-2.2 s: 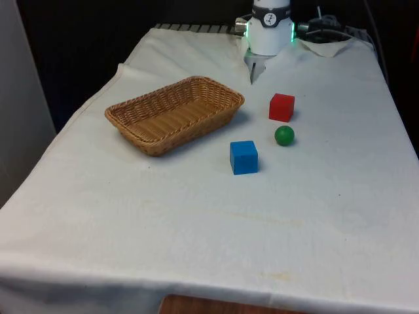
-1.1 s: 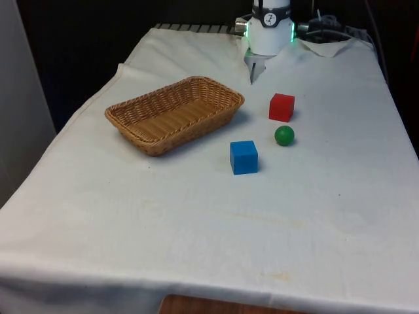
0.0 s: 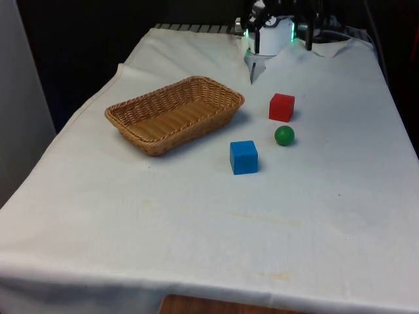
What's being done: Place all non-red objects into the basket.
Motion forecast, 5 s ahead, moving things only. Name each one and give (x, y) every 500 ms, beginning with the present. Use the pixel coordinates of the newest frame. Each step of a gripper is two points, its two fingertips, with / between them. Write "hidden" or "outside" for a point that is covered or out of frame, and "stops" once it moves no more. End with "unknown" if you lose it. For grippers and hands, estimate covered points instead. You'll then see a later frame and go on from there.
blue cube: (244, 158) (244, 158) (244, 158) (244, 158) (244, 158) (244, 158) (244, 158) (244, 158) (243, 158) (242, 156) (236, 143)
black two-finger gripper: (257, 53)/(308, 50) (249, 83)/(299, 78) (243, 106)/(291, 98) (239, 122)/(287, 114) (235, 135)/(281, 128) (227, 144)/(273, 141) (219, 150)/(264, 148) (218, 155)/(263, 153) (225, 161)/(260, 159) (229, 161)/(256, 159) (222, 147)/(250, 146)

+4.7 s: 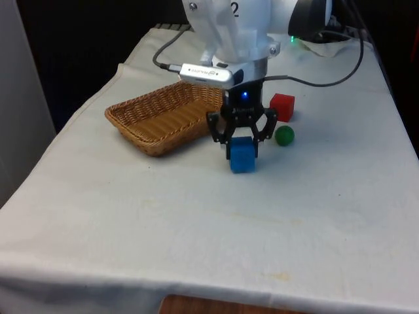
blue cube: (242, 155) (232, 135) (222, 116) (212, 104) (211, 94) (209, 93) (196, 95) (181, 96) (168, 96) (163, 101) (163, 110)
black two-finger gripper: (228, 159)/(256, 157) (218, 140)/(246, 138) (208, 120)/(237, 119) (197, 109)/(227, 107) (197, 99)/(227, 98) (195, 98)/(224, 98) (182, 100)/(209, 101) (167, 100)/(194, 102) (155, 99)/(180, 102) (148, 100)/(176, 104) (145, 101)/(178, 107)

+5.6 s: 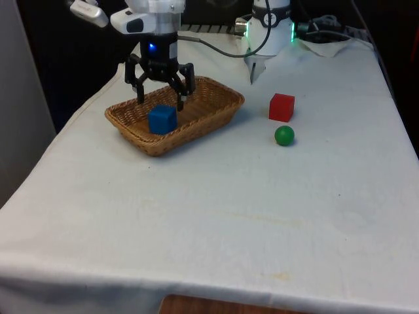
black two-finger gripper: (141, 103)/(180, 111) (151, 91)/(192, 96) (173, 77)/(214, 82) (195, 74)/(237, 78) (217, 76)/(261, 79) (239, 78)/(284, 80) (256, 81)/(301, 82) (265, 84)/(310, 86) (267, 94)/(311, 95) (264, 107)/(308, 108) (261, 121)/(304, 122)

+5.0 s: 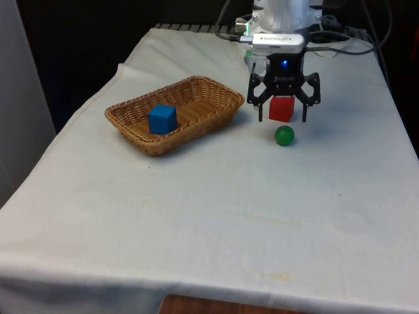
green ball: (284, 135) (284, 135) (284, 135) (281, 135) (281, 128) (281, 105) (275, 90) (261, 86) (248, 84) (233, 86) (222, 89)
black two-finger gripper: (261, 121)/(304, 122) (260, 129)/(302, 130) (259, 137)/(301, 138) (269, 142)/(292, 143) (269, 134)/(293, 135) (269, 112)/(293, 112) (263, 99)/(287, 97) (250, 95)/(274, 93) (237, 93)/(260, 91) (223, 94)/(245, 92) (212, 97)/(233, 96)

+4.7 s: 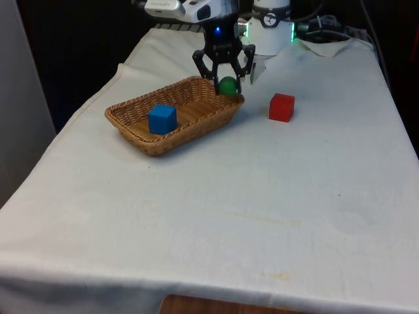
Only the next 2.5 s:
green ball: (228, 86) (217, 91) (208, 100) (208, 104) (213, 102) (213, 102)
black two-finger gripper: (217, 94)/(240, 93) (207, 99)/(228, 99) (196, 103)/(219, 103) (186, 101)/(218, 102) (185, 95)/(224, 94) (204, 85)/(246, 83)

